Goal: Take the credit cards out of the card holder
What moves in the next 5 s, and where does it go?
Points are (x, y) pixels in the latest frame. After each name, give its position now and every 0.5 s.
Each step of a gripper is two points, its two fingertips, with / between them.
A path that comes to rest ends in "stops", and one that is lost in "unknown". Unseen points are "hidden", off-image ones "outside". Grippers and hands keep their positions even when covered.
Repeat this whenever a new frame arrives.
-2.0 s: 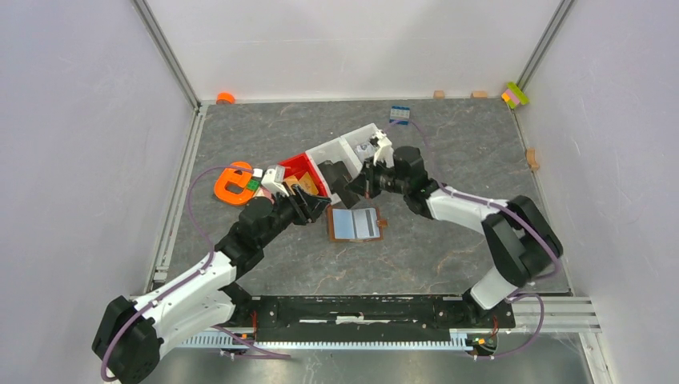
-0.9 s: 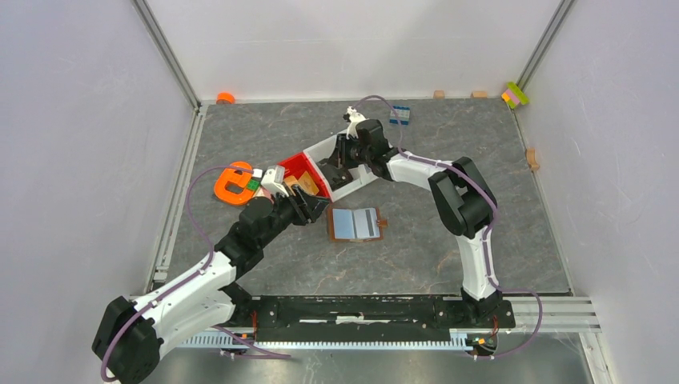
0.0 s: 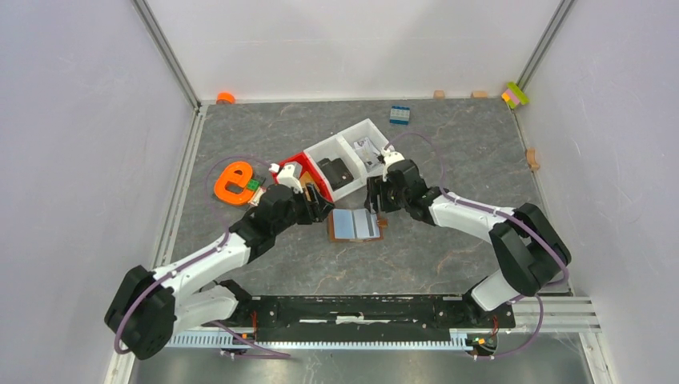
brown card holder with blue sleeves: (354, 224) (354, 224) (353, 226) (344, 231) (349, 232) (349, 231) (349, 231) (351, 232) stops
robot's left gripper: (318, 205)/(332, 204) (327, 213)/(343, 213) (338, 226)/(352, 227) (344, 227)/(351, 228) (341, 221)/(356, 224) (328, 203)/(354, 209) (320, 217)/(343, 224) (328, 225)/(348, 232) (331, 227)/(349, 235) (339, 225)/(361, 236) (349, 229)/(365, 237)
robot's right gripper: (367, 204)/(386, 199) (380, 212)/(394, 209) (370, 217)/(379, 215) (370, 223)/(370, 223) (368, 215)/(368, 215) (372, 209)/(394, 203) (382, 222)/(394, 219) (375, 232)/(380, 230) (376, 231)/(376, 231) (367, 231)/(367, 231) (368, 229)/(368, 229)

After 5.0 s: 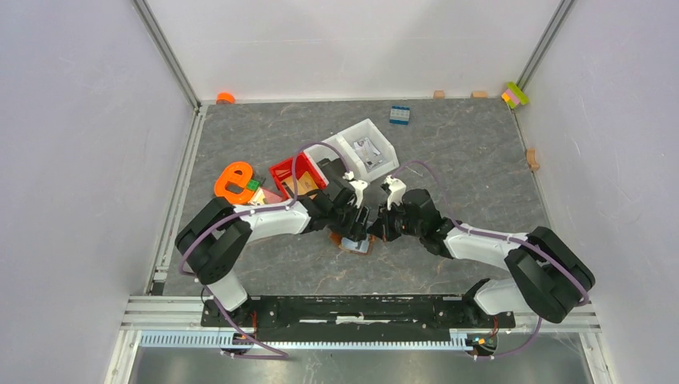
brown card holder with blue sleeves: (351, 237) (359, 239) (347, 236) (346, 232) (343, 228) (343, 229) (345, 236) (347, 230) (344, 221) stops
robot's left gripper: (350, 230)/(365, 237) (355, 234)/(356, 234) (342, 230)/(343, 230) (344, 228)/(345, 228) (335, 220)/(349, 224) (332, 217)/(353, 225) (338, 226)/(360, 234) (345, 199)/(370, 204) (340, 205)/(364, 211) (344, 210)/(360, 215) (350, 215)/(363, 219)
robot's right gripper: (368, 230)/(368, 230) (375, 229)/(380, 227) (372, 236)/(386, 230) (368, 240)/(370, 239) (370, 225)/(370, 225) (371, 226)/(371, 226) (370, 233)/(370, 233) (375, 227)/(375, 227) (369, 213)/(369, 213) (376, 214)/(376, 214) (376, 216)/(376, 216)

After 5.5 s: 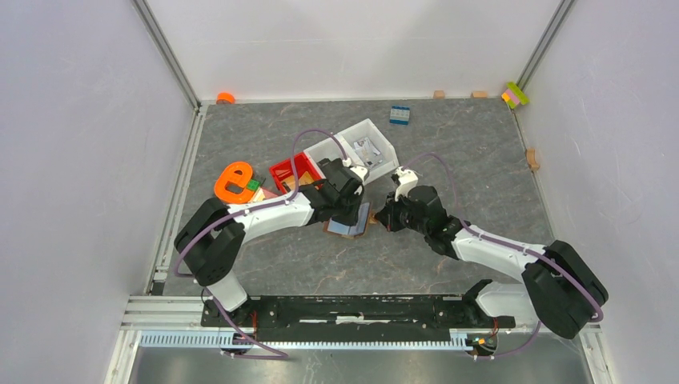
brown card holder with blue sleeves: (347, 220) (348, 219) (350, 219) (351, 219) (354, 216) (356, 213) (359, 212) (364, 215) (367, 218) stops
robot's left gripper: (353, 218)/(356, 219) (354, 216)/(367, 221) (357, 222)/(360, 223) (356, 220)/(366, 224) (358, 220)/(361, 221) (354, 215)/(358, 216) (354, 218)/(355, 218) (362, 222)/(362, 222) (359, 223)/(368, 225) stops

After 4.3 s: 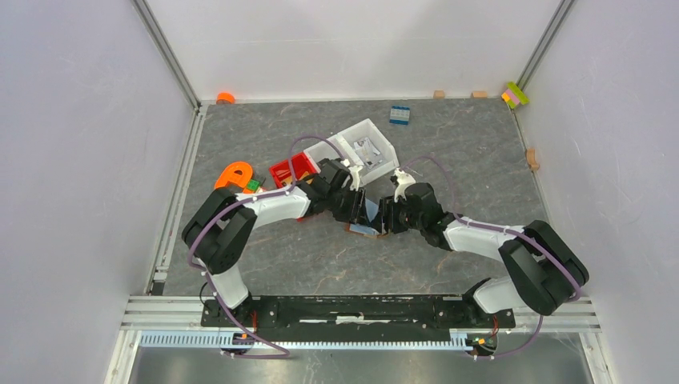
robot's right gripper: (371, 224)/(384, 220) (372, 225)/(386, 223) (371, 223)/(384, 222) (369, 223)/(382, 223) (372, 227)/(379, 227) (377, 225)/(383, 225) (394, 207)/(408, 206) (383, 206)/(399, 199) (372, 214)/(377, 211) (382, 212)/(386, 211) (373, 221)/(388, 218)

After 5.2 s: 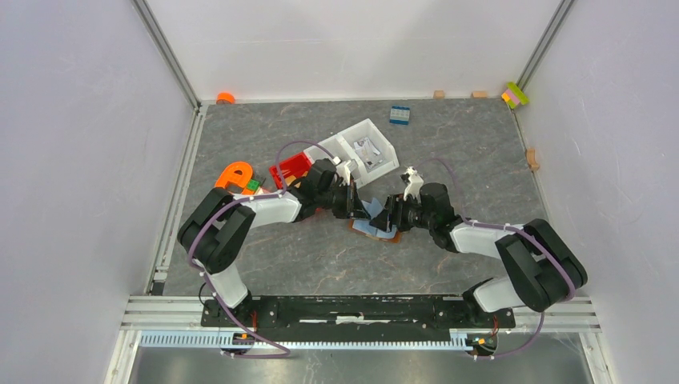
robot's right gripper: (371, 222)/(384, 219) (370, 222)/(383, 219) (383, 218)/(395, 217) (384, 215)/(392, 213) (381, 216)/(388, 214) (379, 224)/(383, 223) stops

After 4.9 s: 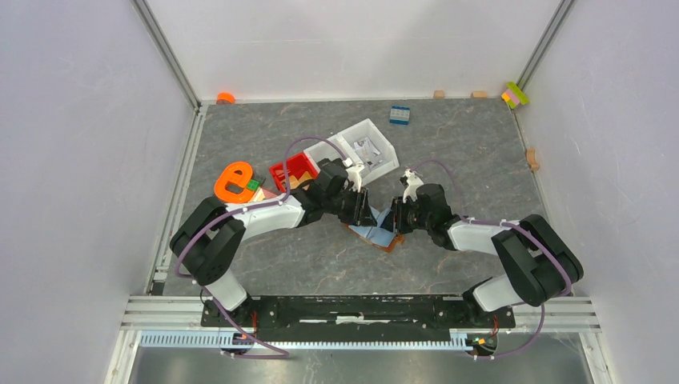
robot's right gripper: (381, 224)/(384, 223) (381, 224)/(384, 223) (381, 224)/(384, 223) (380, 224)/(384, 223) (380, 224)/(384, 223) (380, 224)/(384, 223) (380, 224)/(384, 223) (381, 224)/(384, 223) (389, 211)/(394, 209) (378, 216)/(386, 213) (376, 215)/(385, 212)

